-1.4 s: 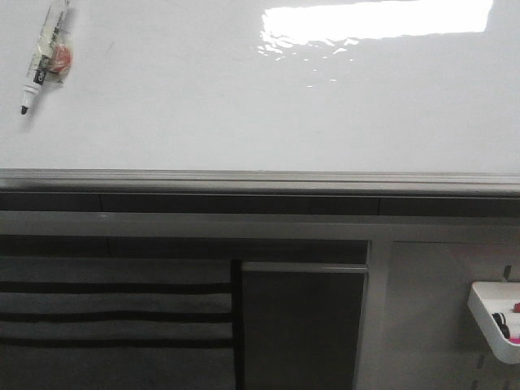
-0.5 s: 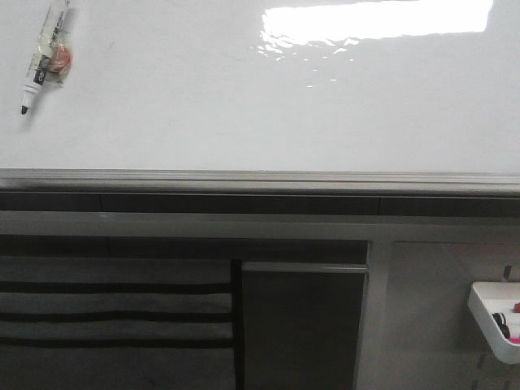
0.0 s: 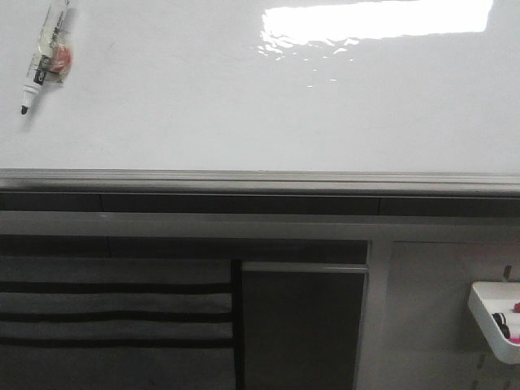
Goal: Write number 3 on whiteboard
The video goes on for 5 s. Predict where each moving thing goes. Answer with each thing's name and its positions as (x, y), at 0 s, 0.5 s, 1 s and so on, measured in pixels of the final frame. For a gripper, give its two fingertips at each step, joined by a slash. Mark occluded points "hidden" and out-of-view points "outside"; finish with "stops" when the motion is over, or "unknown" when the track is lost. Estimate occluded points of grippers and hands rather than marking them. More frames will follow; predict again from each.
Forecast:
left gripper: outside outside outside outside outside outside outside outside (68, 66)/(29, 53) (66, 77)/(35, 65) (57, 80)/(34, 69)

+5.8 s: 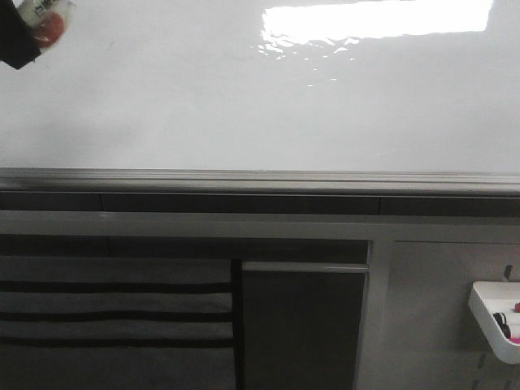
whiteboard marker with taped red magnet: (37, 18) (161, 62) (160, 88) (159, 97) (158, 85) (161, 87) (219, 45) (342, 1) (453, 3) (439, 23) (378, 20)
left gripper: (29, 60)/(15, 47) (128, 140)/(122, 89) (120, 164)/(119, 112) (117, 167)/(118, 118) (120, 149)/(118, 106) (119, 151)/(123, 94) (95, 105)/(110, 44) outside outside outside outside
right gripper: outside outside outside (213, 76)/(253, 68) (194, 66)/(227, 62) (203, 65)/(224, 65) (206, 68)/(226, 67) outside outside (494, 18)/(515, 28) outside

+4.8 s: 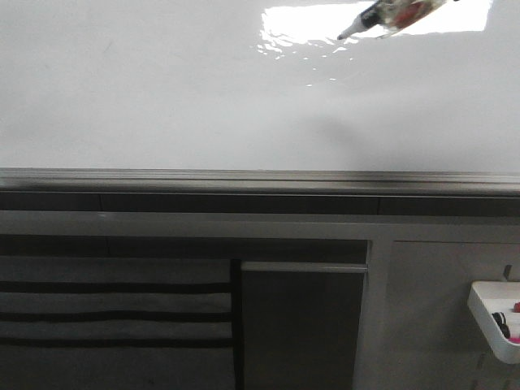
whiteboard marker with taped red magnet: (401, 10) (343, 36) (350, 50) (335, 79) (337, 102) (289, 44) (283, 13) (281, 0) (281, 0) (180, 8) (86, 53)
left gripper: outside outside outside outside outside (51, 57)/(51, 13) (186, 53)/(174, 12) (255, 53)/(236, 20) (259, 50)/(241, 23) (171, 47)/(153, 30) (83, 89)/(66, 76)
right gripper: outside (357, 23)/(379, 28) (362, 40)/(384, 44) (348, 70)/(371, 72) (355, 90)/(378, 90) (317, 29)/(336, 24) outside outside outside outside outside

